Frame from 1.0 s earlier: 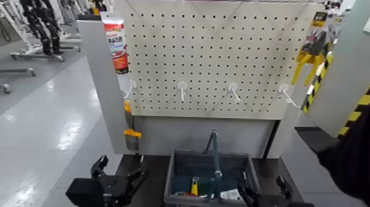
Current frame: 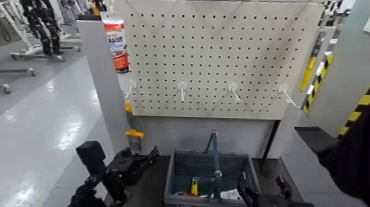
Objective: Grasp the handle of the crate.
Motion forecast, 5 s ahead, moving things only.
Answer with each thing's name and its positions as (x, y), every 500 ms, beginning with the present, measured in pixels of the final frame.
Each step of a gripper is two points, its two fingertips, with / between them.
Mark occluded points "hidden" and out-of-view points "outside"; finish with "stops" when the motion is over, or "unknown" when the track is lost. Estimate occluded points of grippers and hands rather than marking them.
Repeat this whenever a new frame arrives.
robot's left gripper: (130, 151)/(157, 150) (154, 152)/(173, 146) (179, 151)/(192, 142) (196, 152)/(205, 139) (203, 156)/(210, 139) (206, 155)/(211, 136) (213, 155)/(215, 135) (218, 151)/(220, 138) (221, 146)/(221, 145) (222, 147)/(223, 146) (223, 151)/(223, 150)
robot's right gripper: (242, 177)/(279, 179) (242, 177)/(278, 179) (241, 177)/(277, 179) (239, 176)/(275, 178) (237, 175)/(273, 176) (235, 173)/(270, 175) (233, 172)/(268, 173) (233, 172)/(268, 173) (234, 172)/(269, 173) (235, 173)/(271, 174) (238, 174)/(273, 176)

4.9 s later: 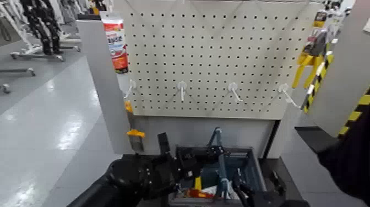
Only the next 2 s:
gray crate with blue handle: (218, 175) (218, 178) (217, 182) (214, 184) (210, 186)
robot's left gripper: (223, 150)/(223, 149) (225, 154)/(225, 153) (224, 163)/(224, 162) (223, 166)/(223, 165) (219, 170)/(219, 168)

